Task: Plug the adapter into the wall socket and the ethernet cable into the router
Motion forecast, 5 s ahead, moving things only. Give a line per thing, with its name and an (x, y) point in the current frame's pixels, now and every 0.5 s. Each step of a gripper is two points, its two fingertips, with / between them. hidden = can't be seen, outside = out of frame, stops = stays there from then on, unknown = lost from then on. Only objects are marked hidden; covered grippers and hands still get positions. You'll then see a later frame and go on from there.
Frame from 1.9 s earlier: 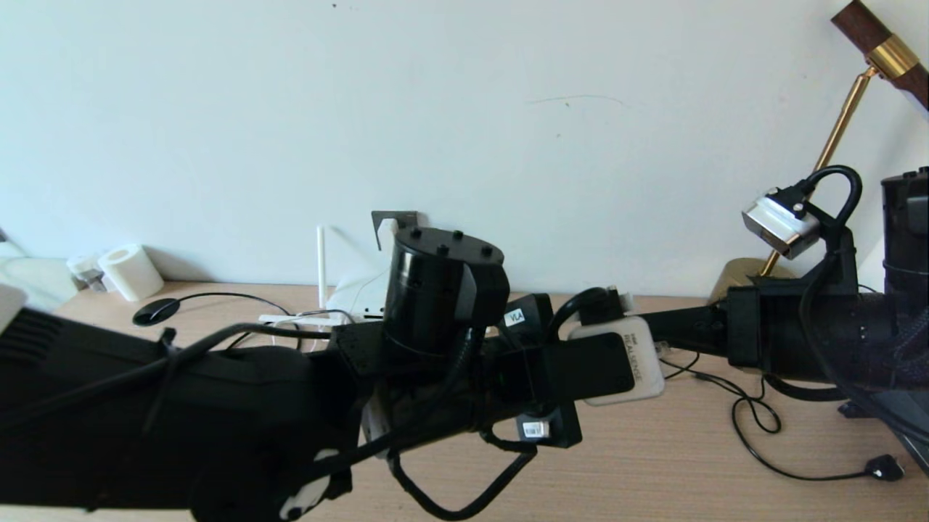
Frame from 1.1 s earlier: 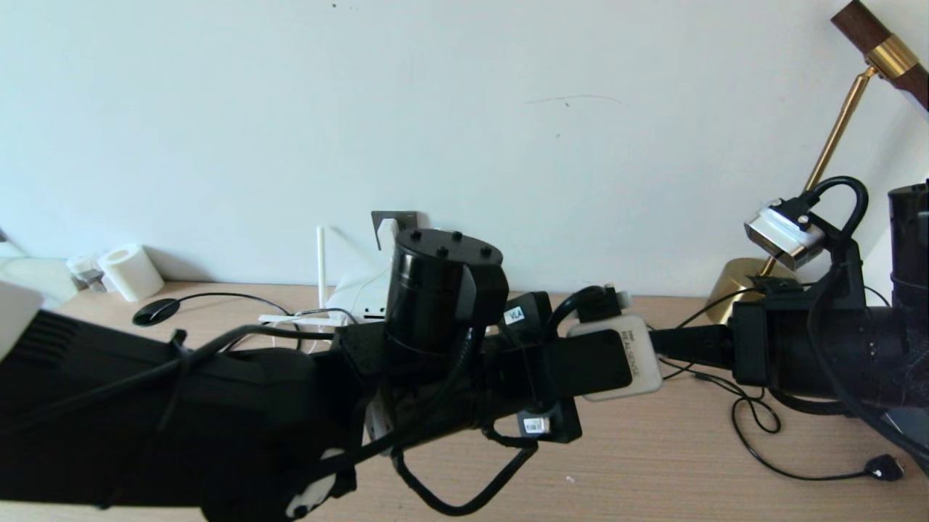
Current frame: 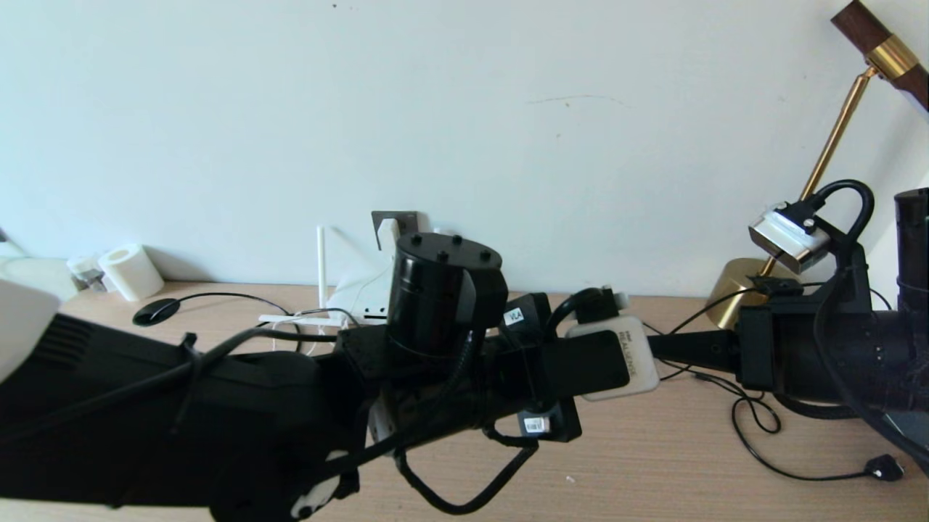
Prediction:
black ethernet cable: (421, 339) (421, 340) (421, 345) (423, 354) (425, 351) (427, 341) (427, 330) (425, 315) (419, 298) (415, 293) (413, 293)
robot's left gripper: (613, 334)/(614, 337) (614, 326)/(616, 336) (595, 304)/(612, 376) (559, 288)/(570, 396) (590, 265)/(603, 394) (640, 268)/(649, 410) (637, 256)/(658, 402) (621, 207)/(666, 348) (583, 199)/(620, 323) (572, 191)/(606, 306) (570, 191)/(603, 306)
robot's right gripper: (643, 341)/(645, 342) (641, 342)/(644, 343) (644, 343)/(647, 345) (644, 344)/(645, 353) (656, 320)/(657, 332) (657, 294)/(658, 307) (663, 304)/(663, 317) (658, 290)/(658, 303) (631, 266)/(631, 278) (607, 246)/(607, 259) (603, 246)/(604, 258)

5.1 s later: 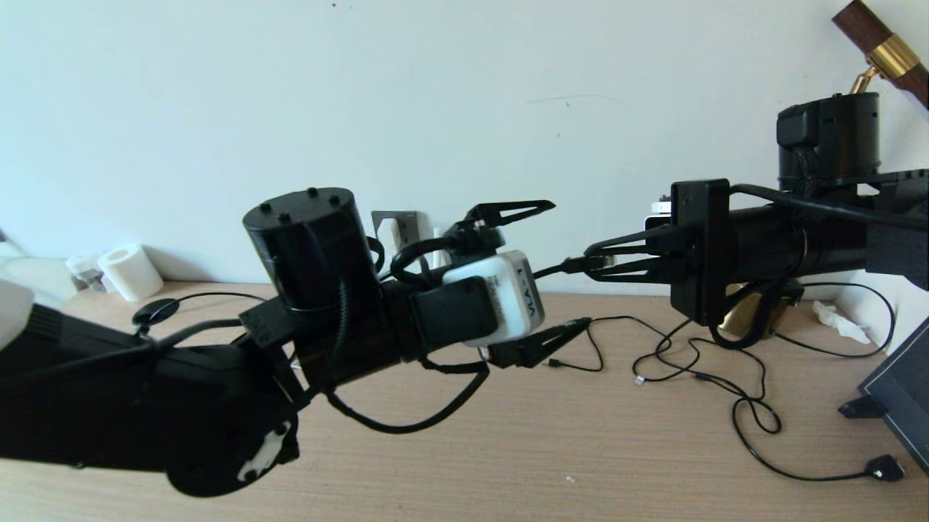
black ethernet cable: (412, 293) (411, 297) (409, 300) (409, 300) (409, 303) (410, 304) (408, 309) (374, 332) (340, 356) (300, 374) (270, 379)
robot's left gripper: (569, 196)/(602, 311) (569, 209)/(601, 326) (565, 211)/(598, 332) (569, 214)/(601, 334) (576, 230)/(599, 315) (591, 271)/(593, 279) (593, 273)/(595, 281) (578, 285)/(581, 292) (516, 285)/(520, 289) (421, 298)/(425, 299) (366, 315)/(371, 315)
robot's right gripper: (602, 248)/(602, 260) (600, 256)/(600, 268) (596, 259)/(597, 271) (595, 260)/(596, 272) (595, 264)/(596, 276) (592, 267)/(593, 279) (590, 247)/(593, 301) (598, 229)/(603, 313) (650, 279)/(682, 327) (761, 374)/(829, 376) outside

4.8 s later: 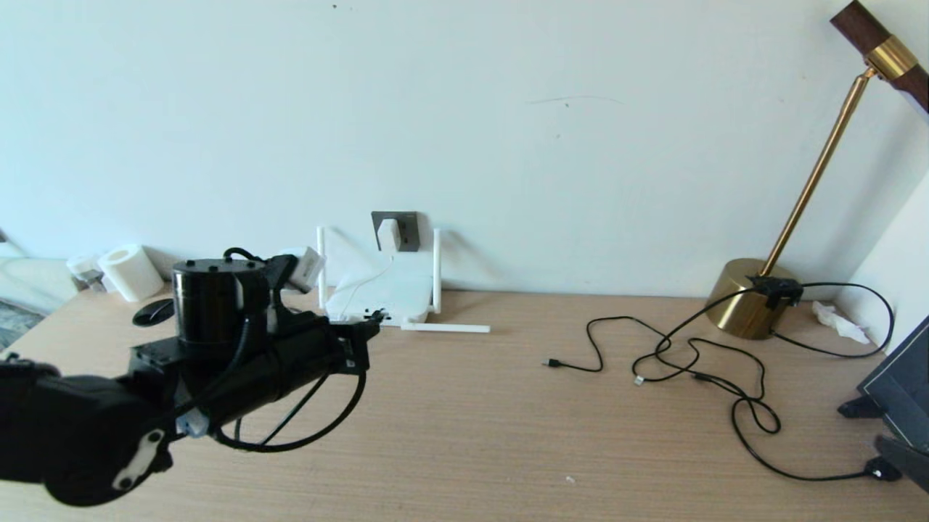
black ethernet cable: (276, 380) (262, 377) (266, 373) (270, 368) (269, 364) (273, 359) (279, 357) stops
robot's left gripper: (378, 314)/(382, 314) (365, 321)/(369, 321) (367, 338)/(371, 338) (372, 332)/(376, 332) (369, 328)/(373, 328) (371, 328)/(374, 329) (374, 329)/(378, 329) (376, 329)/(379, 329) (377, 327)/(380, 327) (374, 326)/(377, 326) (368, 325)/(371, 325)
robot's right gripper: (873, 429)/outside outside outside outside stops

